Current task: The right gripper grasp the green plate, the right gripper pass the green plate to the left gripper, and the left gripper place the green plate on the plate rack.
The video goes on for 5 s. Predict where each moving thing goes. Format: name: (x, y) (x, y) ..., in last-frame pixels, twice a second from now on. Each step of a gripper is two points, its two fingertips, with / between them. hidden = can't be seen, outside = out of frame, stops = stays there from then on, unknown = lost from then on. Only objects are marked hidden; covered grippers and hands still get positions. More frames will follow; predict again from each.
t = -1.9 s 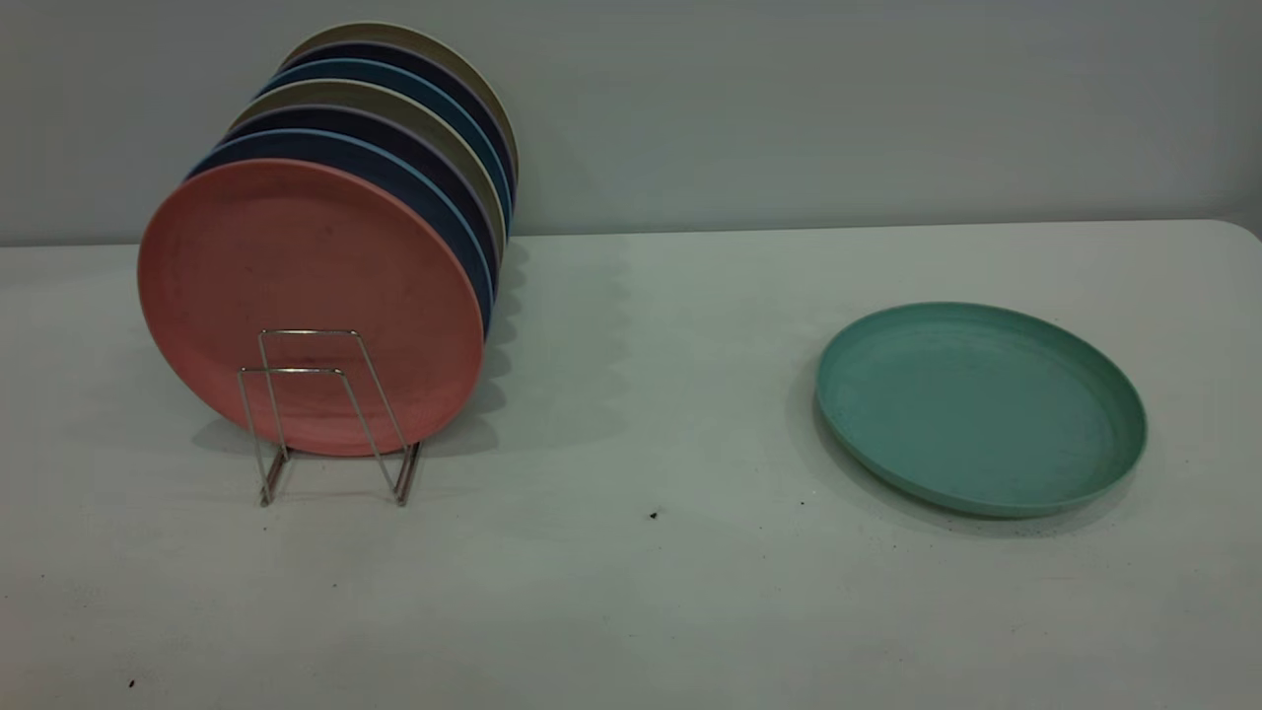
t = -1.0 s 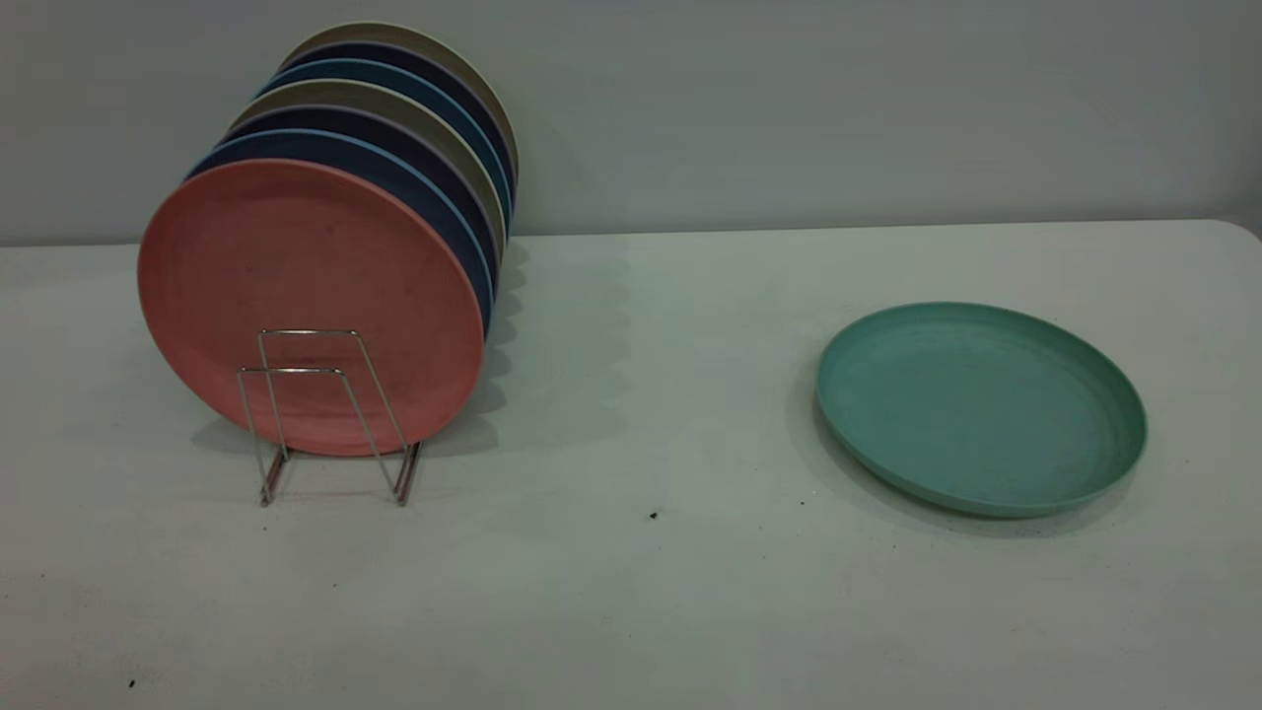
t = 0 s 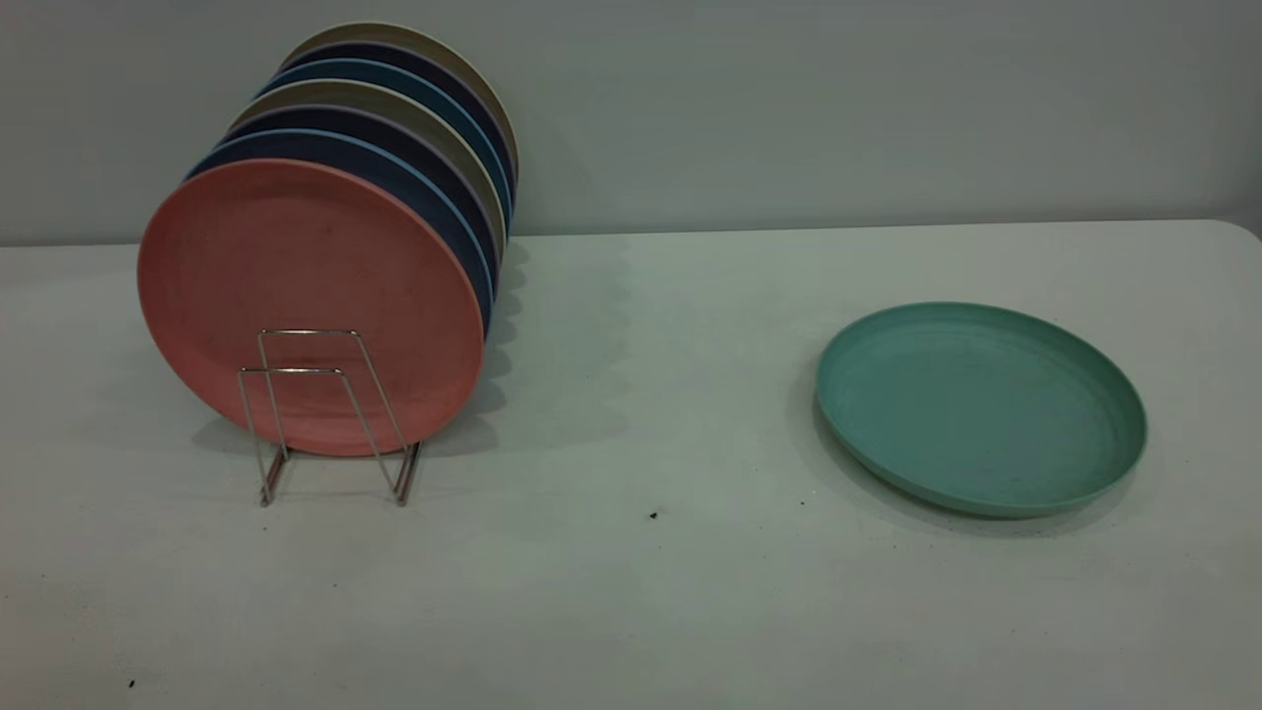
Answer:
green plate: (980, 408) (980, 408) (980, 408) (980, 408) (977, 408) (970, 406) (963, 405) (876, 390) (774, 373) (721, 364) (711, 376)
robot's left gripper: outside outside outside (179, 101)/(248, 85) (425, 224)/(491, 222) (440, 230)/(506, 227) (439, 226)/(506, 224) (462, 266)/(530, 255) (525, 331)/(593, 309) (596, 319)/(622, 309) (604, 315)/(616, 311)
robot's right gripper: outside outside (1239, 154)/outside (1088, 327)/(1166, 342) (1149, 365)/(1213, 398) (1112, 405)/(1160, 438) (1075, 419)/(1108, 444) (985, 421)/(986, 422) (895, 376)/(896, 376) (848, 357)/(849, 358) (838, 279)/(856, 301)

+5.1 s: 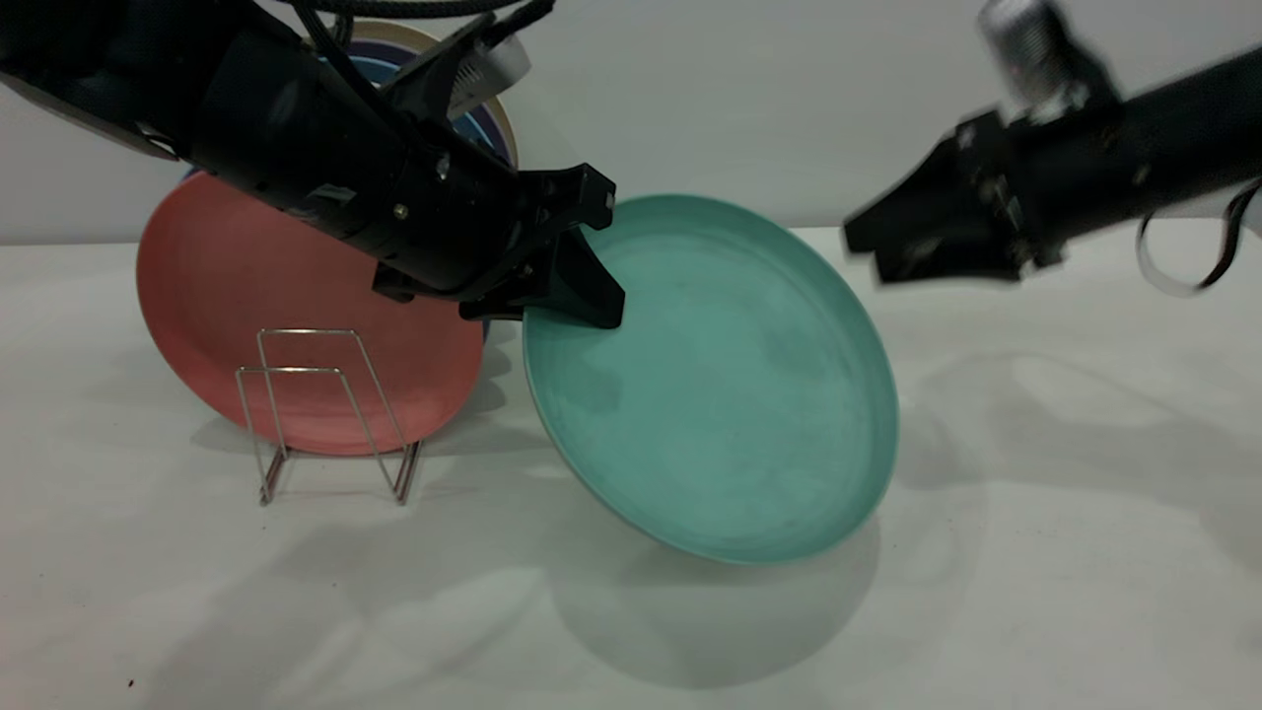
green plate: (710, 379) (581, 239) (213, 104) (206, 129) (199, 154) (194, 179) (205, 220) (219, 259) (264, 319) (282, 343) (282, 343)
robot's left gripper: (604, 314)/(616, 311) (500, 114)/(509, 118) outside (107, 7)/(107, 22) (151, 14)/(147, 30) (215, 46)/(210, 62) (227, 79)/(222, 94) (250, 138)/(245, 152) (268, 170)/(260, 194) (273, 157)/(254, 211) (240, 59)/(234, 115)
robot's right gripper: (851, 241)/(876, 269) outside outside outside outside outside outside outside outside stops

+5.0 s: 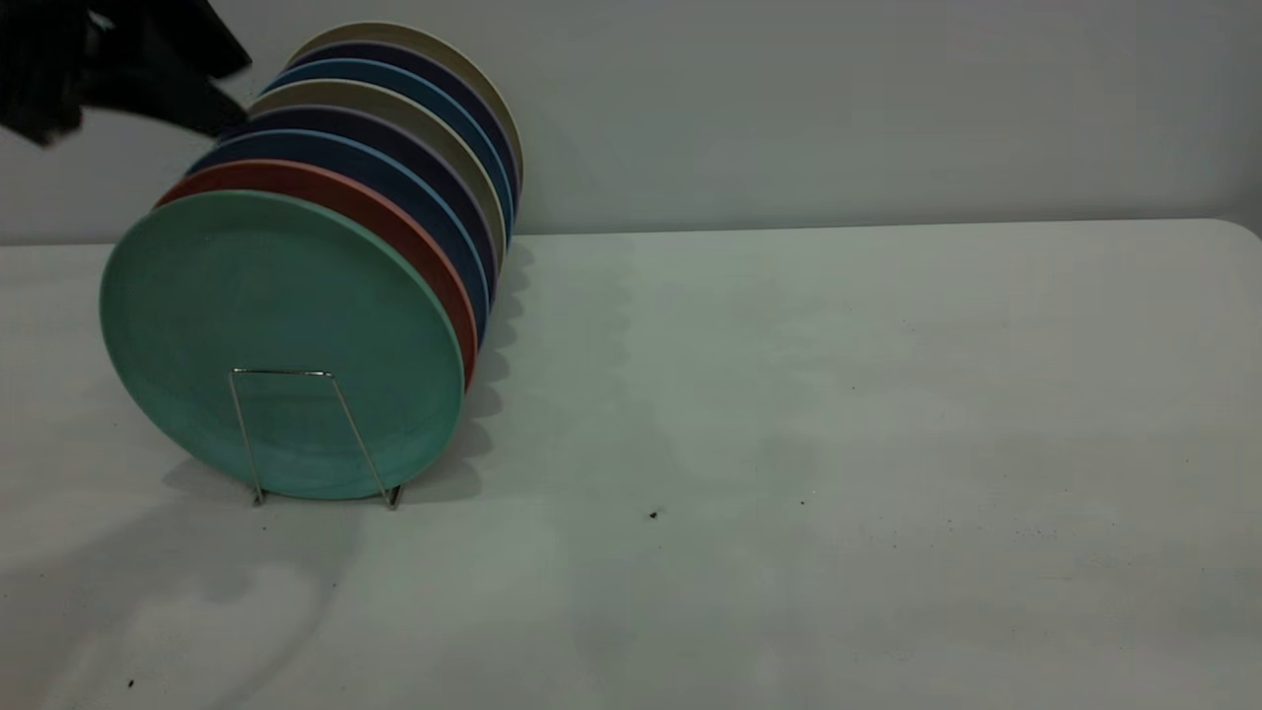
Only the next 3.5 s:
robot's left gripper: (240, 59)/(234, 115) outside outside outside outside outside outside outside

